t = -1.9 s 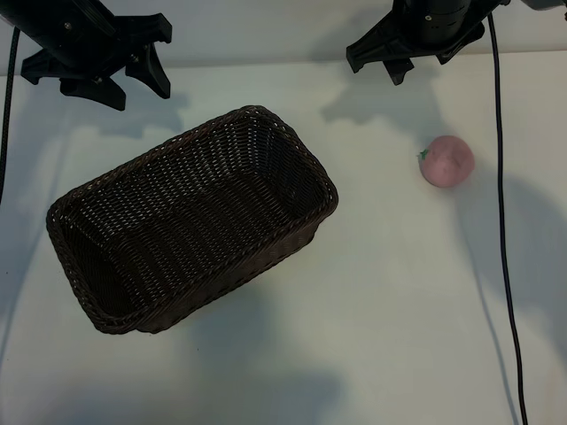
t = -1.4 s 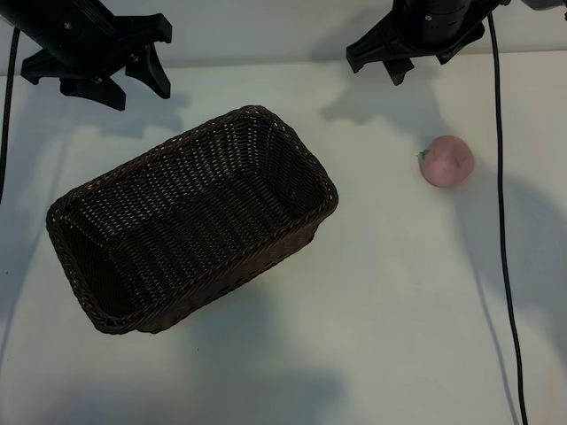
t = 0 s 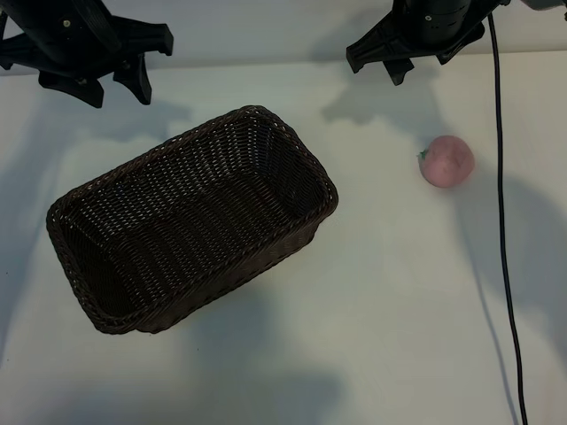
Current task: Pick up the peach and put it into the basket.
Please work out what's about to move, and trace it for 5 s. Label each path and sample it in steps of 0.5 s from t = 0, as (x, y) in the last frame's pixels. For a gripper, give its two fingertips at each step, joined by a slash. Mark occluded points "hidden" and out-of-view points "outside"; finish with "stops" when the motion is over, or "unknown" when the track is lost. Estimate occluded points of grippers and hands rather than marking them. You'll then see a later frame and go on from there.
dark brown wicker basket: (192, 220) (192, 220) (192, 220) (192, 220) (192, 220) (196, 218) (205, 215) (218, 215) (227, 220) (214, 218) (210, 205)
robot's left gripper: (107, 98)/(147, 95) (69, 168)/(113, 162) (14, 242)/(59, 227) (52, 256)/(92, 239) (77, 280)/(114, 264) (87, 279)/(117, 265) (102, 270)/(114, 264) (108, 267)/(118, 262) (121, 268)/(129, 264) (85, 233)/(93, 230) (100, 201)/(108, 199)

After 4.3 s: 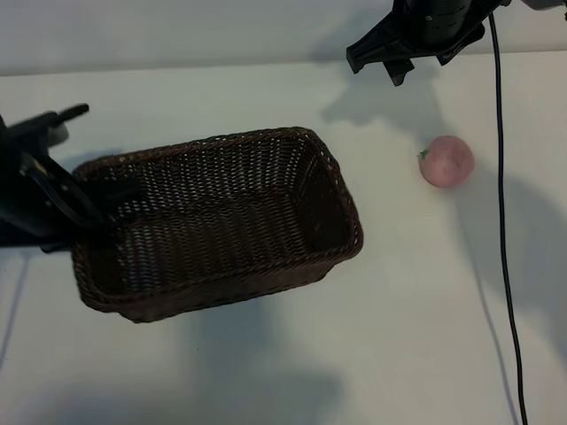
dark brown wicker basket: (217, 222) (208, 210) (214, 195) (219, 180) (230, 170) (244, 164) (250, 162) stops
robot's left gripper: (98, 245)/(106, 242) (93, 210)/(101, 208) (99, 200)/(106, 199) (106, 179)/(113, 177) (138, 153)/(144, 151) (150, 160)/(156, 159) (155, 164)/(161, 162) (140, 165)/(177, 154) (100, 137)/(144, 127) (86, 125)/(131, 118) (101, 116)/(144, 108)

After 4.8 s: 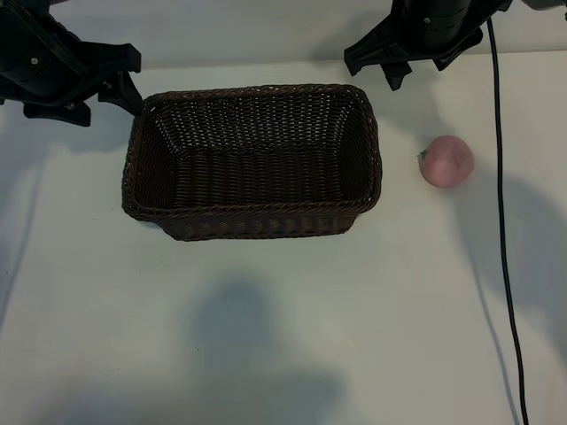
robot's left gripper: (95, 116)/(138, 107) (104, 115)/(146, 106) (91, 91)/(135, 81) (81, 93)/(127, 84) (82, 90)/(128, 81) (82, 90)/(128, 81) (82, 95)/(128, 86) (88, 110)/(133, 101) (87, 114)/(132, 106) stops
robot's right gripper: (393, 83)/(433, 66) (388, 83)/(427, 67) (382, 88)/(422, 73) (411, 68)/(453, 59) (431, 60)/(473, 55) (436, 116)/(476, 109) (437, 117)/(477, 110) (435, 143)/(474, 137) (427, 146)/(464, 141) (430, 165)/(455, 161) (443, 160)/(446, 159)

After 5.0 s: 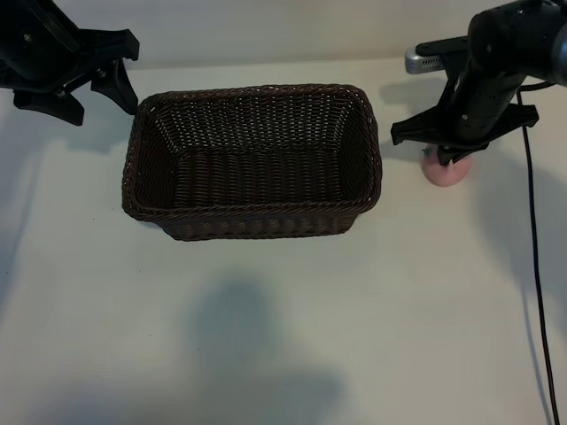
pink peach: (446, 160) (452, 125) (445, 95) (391, 94) (343, 116) (328, 136) (313, 156) (306, 169) (308, 175) (310, 182) (310, 183)
robot's right gripper: (443, 160)/(446, 159) (455, 115)/(458, 115) (460, 84)/(464, 83) (390, 81)/(393, 80) (330, 94)/(333, 93) (309, 127)/(312, 126) (302, 161)/(305, 160) (295, 169)/(316, 159) (286, 143)/(322, 128) (292, 106)/(328, 90) (344, 77)/(382, 64)

